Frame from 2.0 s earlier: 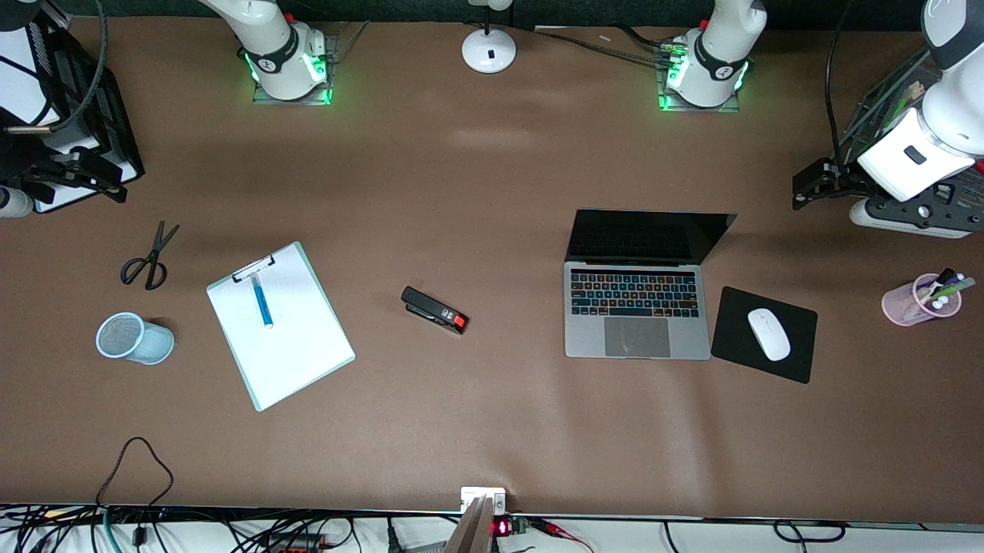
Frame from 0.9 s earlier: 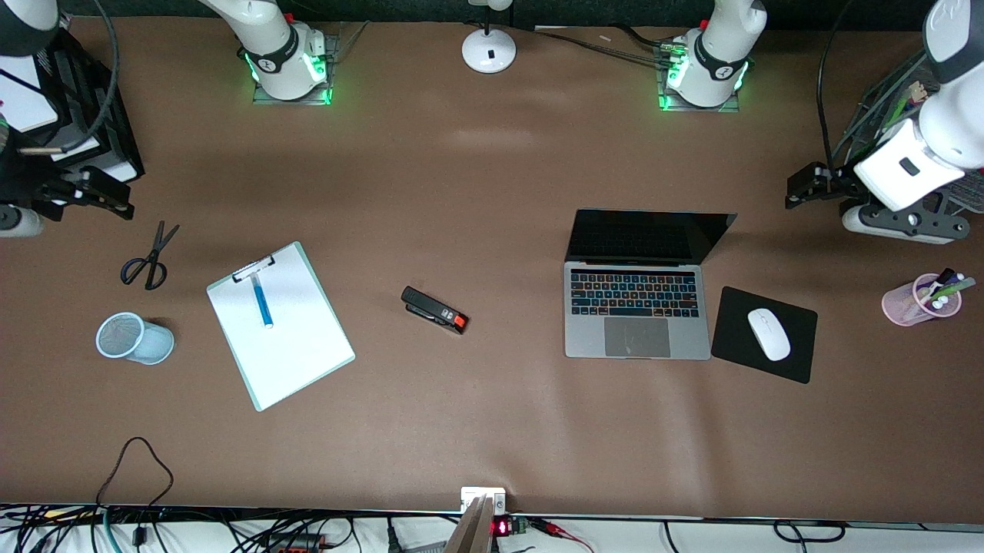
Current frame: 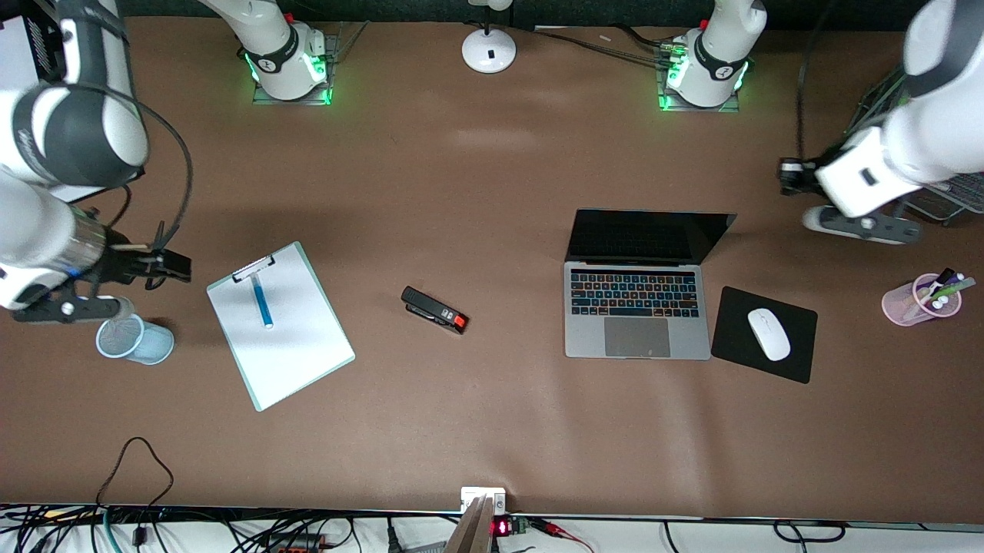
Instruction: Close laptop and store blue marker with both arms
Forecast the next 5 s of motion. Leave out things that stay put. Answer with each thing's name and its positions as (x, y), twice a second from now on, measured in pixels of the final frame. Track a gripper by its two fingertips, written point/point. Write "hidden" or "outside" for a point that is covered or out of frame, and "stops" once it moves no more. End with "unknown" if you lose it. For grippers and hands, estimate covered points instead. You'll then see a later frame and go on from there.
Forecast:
silver laptop: (643, 283) (643, 283) (643, 283) (643, 284) (642, 289) (639, 299) (637, 309) stops
blue marker: (261, 301) (261, 301) (261, 301) (261, 301) (261, 301) (261, 301) (261, 301) (261, 301) (261, 301) (225, 309) (181, 318)
robot's left gripper: (782, 189)/(784, 190) (679, 184)/(680, 184) (657, 180)/(657, 180) (646, 183)/(647, 183) (664, 237)/(664, 237) (676, 280)/(677, 280) (666, 315)/(666, 315) (647, 324)/(648, 324) stops
robot's right gripper: (129, 279)/(185, 277) (182, 305)/(232, 301) (207, 325)/(252, 312) (231, 329)/(272, 314) (240, 332)/(275, 319) (246, 330)/(277, 316) (251, 328)/(277, 316) (257, 326)/(273, 319) (262, 324)/(269, 321) (258, 335)/(265, 332) (223, 348)/(232, 345)

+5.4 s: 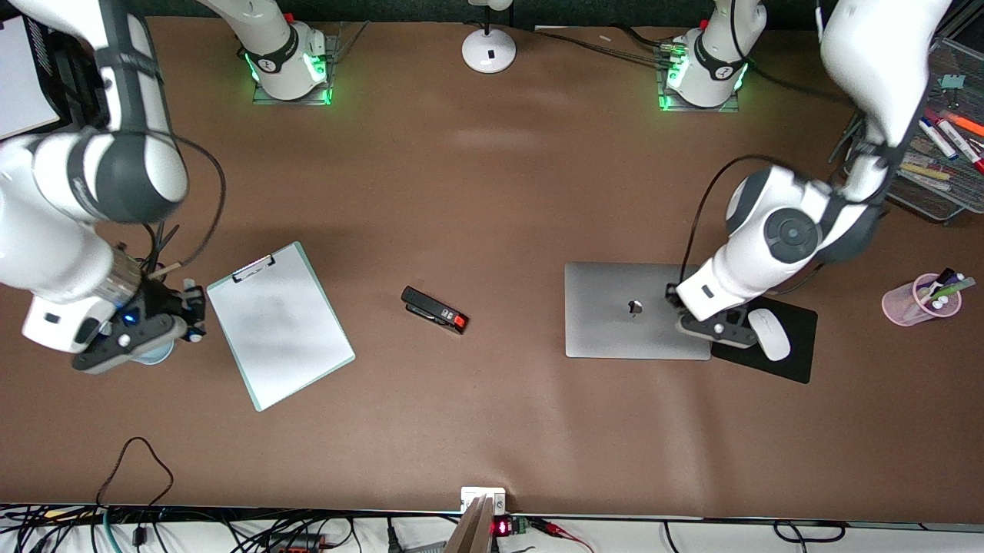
blue marker: (148, 326) (126, 326) (104, 326) (83, 326) (87, 321) (94, 319) (98, 321) (109, 325) (115, 326) stops
robot's left gripper: (679, 313)/(680, 313) (752, 267)/(756, 268) (799, 247)/(829, 255) (809, 219)/(870, 226) (801, 208)/(861, 214) stops
robot's right gripper: (190, 337)/(200, 332) (169, 338)/(178, 331) (82, 346)/(91, 336) (87, 333)/(93, 324) (81, 319)/(86, 310) (96, 319)/(101, 310) (98, 320)/(103, 312) (110, 324)/(115, 316) (115, 324)/(119, 316) stops

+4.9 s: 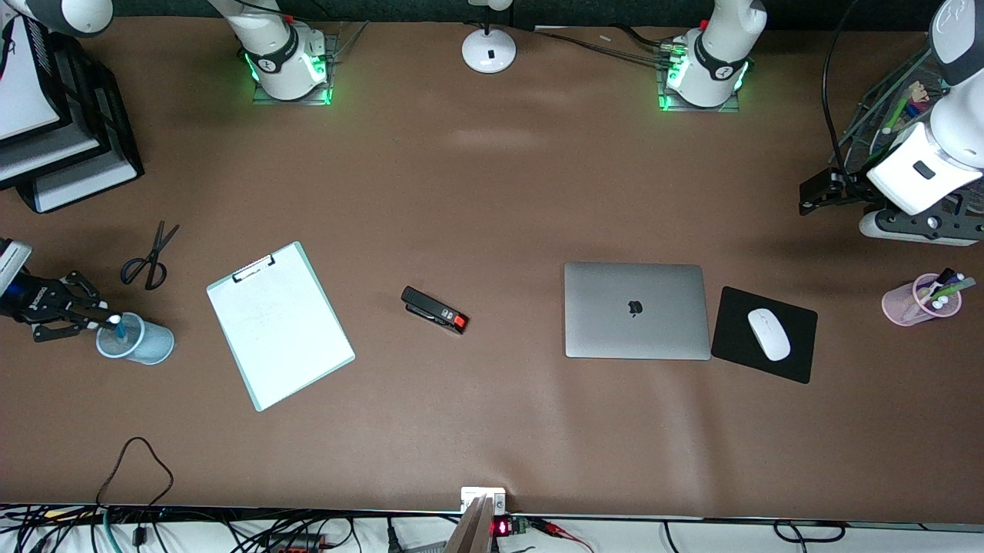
robot's right gripper: (118, 326)/(122, 318) (124, 335)/(127, 327) (128, 334)/(132, 326) (115, 346)/(129, 317) (90, 342)/(109, 296) (66, 331)/(87, 280) (80, 321)/(100, 269) (96, 322)/(118, 270) (127, 318)/(151, 268) (160, 312)/(191, 270) (168, 276)/(212, 255)

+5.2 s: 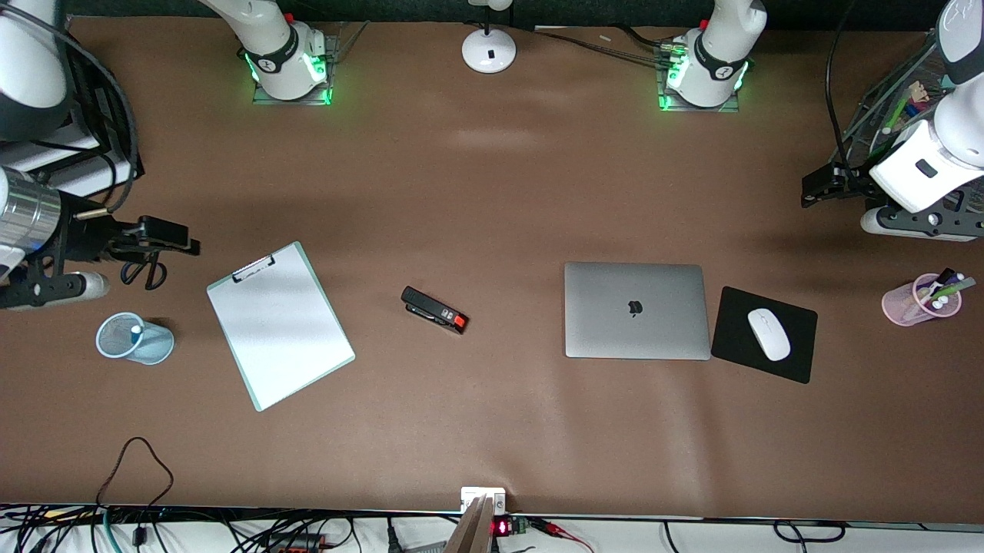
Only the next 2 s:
robot's right gripper: (147, 258)/(197, 249) (42, 212)/(106, 220) (18, 202)/(83, 207) (20, 177)/(84, 181) (17, 175)/(82, 179)

